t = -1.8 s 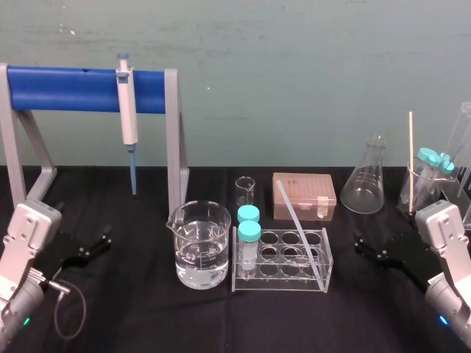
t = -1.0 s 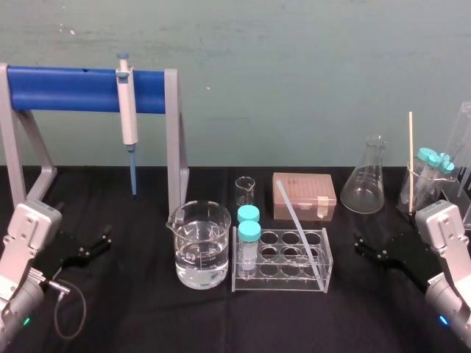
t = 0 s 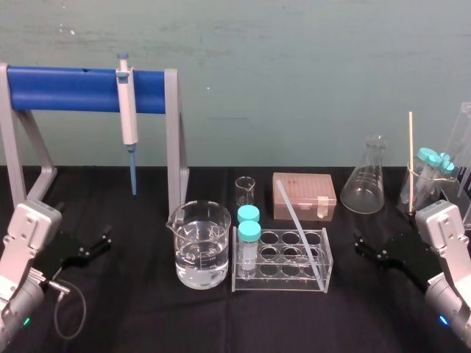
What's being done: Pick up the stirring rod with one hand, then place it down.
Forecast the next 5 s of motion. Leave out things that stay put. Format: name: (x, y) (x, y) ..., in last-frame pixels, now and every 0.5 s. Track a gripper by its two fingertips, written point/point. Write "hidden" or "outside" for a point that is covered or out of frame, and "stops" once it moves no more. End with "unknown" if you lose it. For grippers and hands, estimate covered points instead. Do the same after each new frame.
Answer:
robot's right gripper: (353, 228)/(393, 207) (353, 228)/(393, 207) (352, 226)/(392, 205) (326, 213)/(364, 188) (294, 196)/(326, 173) (274, 195)/(300, 176) (265, 207)/(287, 190) (265, 208)/(288, 192) (267, 206)/(285, 193) (274, 202)/(281, 197) (278, 201)/(280, 199)

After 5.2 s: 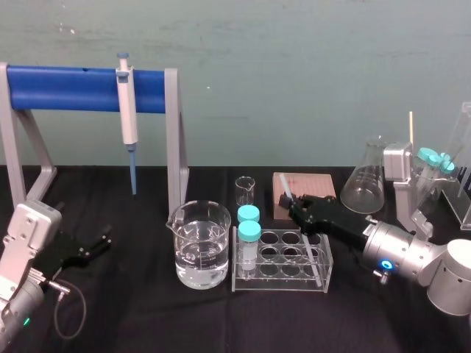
translucent white stirring rod: (300, 230) (302, 188) (319, 148) (333, 171) stops
robot's right gripper: (278, 197)/(281, 195) (285, 154)/(288, 151) (305, 114)/(308, 111) (323, 135)/(326, 133) (322, 140)/(326, 138) stops

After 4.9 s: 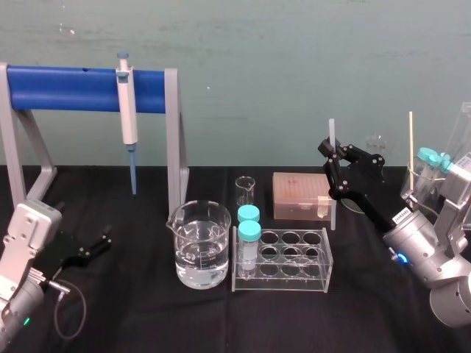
translucent white stirring rod: (333, 174) (333, 174) (333, 174) (330, 176) (326, 180) (319, 189) (314, 197) (309, 204) (307, 210) (305, 215) (304, 224)
robot's right gripper: (322, 140)/(325, 137) (322, 140)/(325, 137) (322, 139)/(325, 137) (322, 139)/(325, 137) (315, 145)/(318, 143) (301, 157)/(303, 155) (294, 165)/(297, 163) (296, 168)/(298, 166) (297, 172)/(299, 170) (292, 181)/(294, 179) (284, 194)/(286, 192)

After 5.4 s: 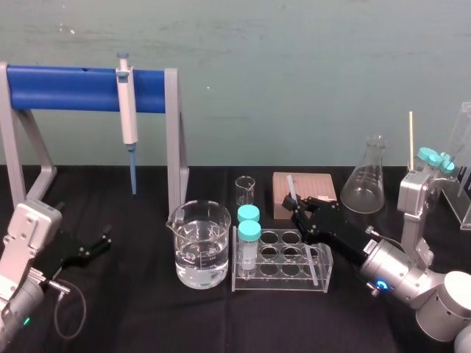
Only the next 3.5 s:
robot's right gripper: (283, 196)/(286, 194) (283, 196)/(286, 193) (275, 199)/(289, 187) (270, 204)/(295, 183) (283, 179)/(313, 156) (351, 160)/(390, 151) (369, 191)/(408, 189) (369, 190)/(408, 189)

